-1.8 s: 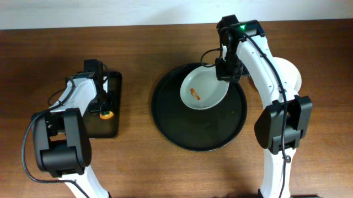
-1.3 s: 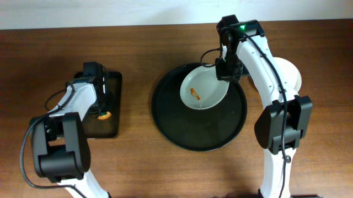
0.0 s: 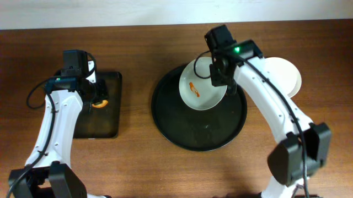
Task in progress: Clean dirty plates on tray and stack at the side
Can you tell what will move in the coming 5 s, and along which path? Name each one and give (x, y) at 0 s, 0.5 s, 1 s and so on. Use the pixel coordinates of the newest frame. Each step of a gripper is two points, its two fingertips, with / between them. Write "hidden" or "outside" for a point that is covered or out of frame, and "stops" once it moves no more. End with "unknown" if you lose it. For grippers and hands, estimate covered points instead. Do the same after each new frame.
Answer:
white plate: (203, 84) (199, 93) (204, 101) (210, 105) (211, 107) (212, 107) (213, 108) (213, 108) (213, 108) (213, 108) (216, 105)
orange and green sponge: (100, 99) (100, 98) (143, 92) (189, 101) (201, 108) (201, 106) (202, 103) (199, 98) (196, 94) (178, 90) (175, 93)
robot's left gripper: (99, 95)/(99, 95) (94, 94)/(94, 94) (138, 88)/(138, 88) (195, 101)/(195, 101) (205, 114)/(205, 114) (206, 106)/(206, 106) (203, 99)/(204, 99) (204, 91)/(204, 91) (197, 86)/(197, 86) (174, 86)/(174, 86) (170, 94)/(170, 94)
robot's right gripper: (226, 78)/(226, 78) (224, 91)/(224, 91) (229, 97)/(229, 97) (234, 108)/(234, 108) (234, 110)/(234, 110) (236, 111)/(236, 111) (230, 113)/(230, 113) (228, 112)/(228, 112) (228, 112)/(228, 112) (226, 107)/(232, 108) (235, 112)/(242, 113)

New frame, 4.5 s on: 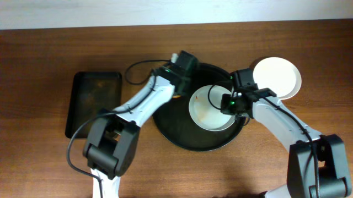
white plate: (213, 108) (216, 105) (220, 103) (223, 101) (230, 100) (235, 92) (239, 95) (235, 105) (231, 105) (229, 104) (228, 103)
orange and green sponge: (178, 90) (175, 93) (171, 96) (168, 100) stops
robot's left gripper: (174, 86)/(174, 86) (170, 94)/(170, 94) (169, 96)/(169, 96) stops
robot's right gripper: (226, 107)/(232, 108) (235, 112)/(242, 113) (239, 112)/(239, 112) (246, 94)/(246, 94) (245, 90)/(245, 90) (241, 76)/(241, 76) (241, 83)/(241, 83) (239, 89)/(239, 89) (243, 98)/(243, 98) (252, 96)/(253, 96) (254, 86)/(254, 86)

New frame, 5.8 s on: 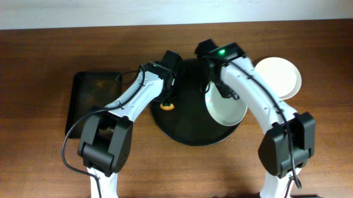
white plate: (226, 100) (223, 101) (219, 102) (216, 103) (218, 105) (217, 104) (214, 102) (210, 99) (224, 80) (238, 86) (230, 91)
robot's right gripper: (242, 87)/(242, 87) (241, 93)/(241, 93) (235, 100)/(250, 98) (226, 115)/(233, 116) (229, 111)/(237, 113) (232, 117)/(239, 120) (231, 112)/(235, 114) (233, 104)/(233, 104) (249, 77)/(249, 77) (248, 87)/(248, 87) (235, 94)/(235, 94)

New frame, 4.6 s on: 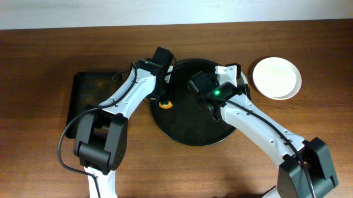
white plate: (239, 89) (227, 92) (229, 92) (231, 93) (235, 91) (224, 98) (222, 89) (221, 93) (226, 95) (233, 95) (233, 86)
robot's right gripper: (248, 91)/(248, 91) (234, 95)/(234, 95) (242, 86)/(242, 86) (239, 92)/(239, 92) (243, 90)/(243, 90) (240, 95)/(240, 95) (249, 90)/(249, 90) (244, 89)/(244, 89) (248, 93)/(248, 93) (254, 91)/(254, 91) (251, 74)/(251, 74)

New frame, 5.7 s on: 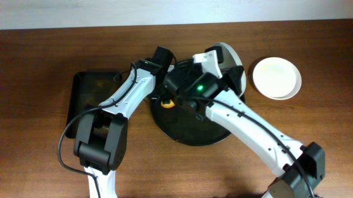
white plate: (229, 70) (229, 85) (228, 85) (228, 85) (225, 88) (227, 86) (227, 81) (227, 81) (248, 71) (273, 65) (276, 73)
orange and green sponge: (168, 100) (196, 96) (210, 101) (212, 101) (211, 102) (210, 103) (199, 87) (191, 76) (183, 87) (181, 93) (183, 93)
robot's left gripper: (170, 97)/(170, 97) (199, 97)/(199, 97) (212, 102)/(212, 102) (215, 102)/(215, 102) (215, 102)/(215, 102) (214, 103)/(214, 103) (204, 85)/(204, 85) (195, 77)/(195, 77) (183, 90)/(183, 90) (186, 95)/(186, 95) (185, 95)/(185, 95)
robot's right gripper: (242, 69)/(242, 69) (251, 81)/(251, 81) (247, 80)/(247, 80) (247, 80)/(247, 80) (240, 81)/(240, 81) (245, 78)/(245, 78) (243, 78)/(243, 78) (247, 76)/(247, 76) (259, 71)/(259, 71) (299, 66)/(299, 66) (301, 80)/(302, 81)

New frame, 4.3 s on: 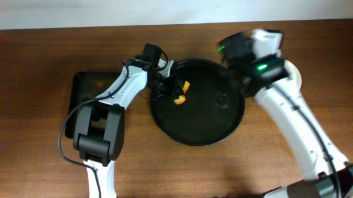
white plate: (271, 62) (274, 70) (277, 76) stops
orange and green sponge: (181, 92) (182, 93) (176, 95) (140, 103) (103, 112) stops
robot's left gripper: (183, 94)/(183, 94) (185, 95)/(185, 95) (184, 94)/(184, 94) (111, 88)/(111, 88) (77, 95)/(105, 85) (84, 94)/(110, 84) stops
robot's right gripper: (280, 64)/(280, 64) (303, 77)/(303, 77) (292, 74)/(313, 87) (236, 69)/(261, 72) (220, 77)/(245, 77) (220, 77)/(245, 77) (237, 47)/(268, 43) (291, 107)/(344, 97) (256, 117)/(292, 110) (243, 123)/(271, 119) (243, 123)/(271, 119)

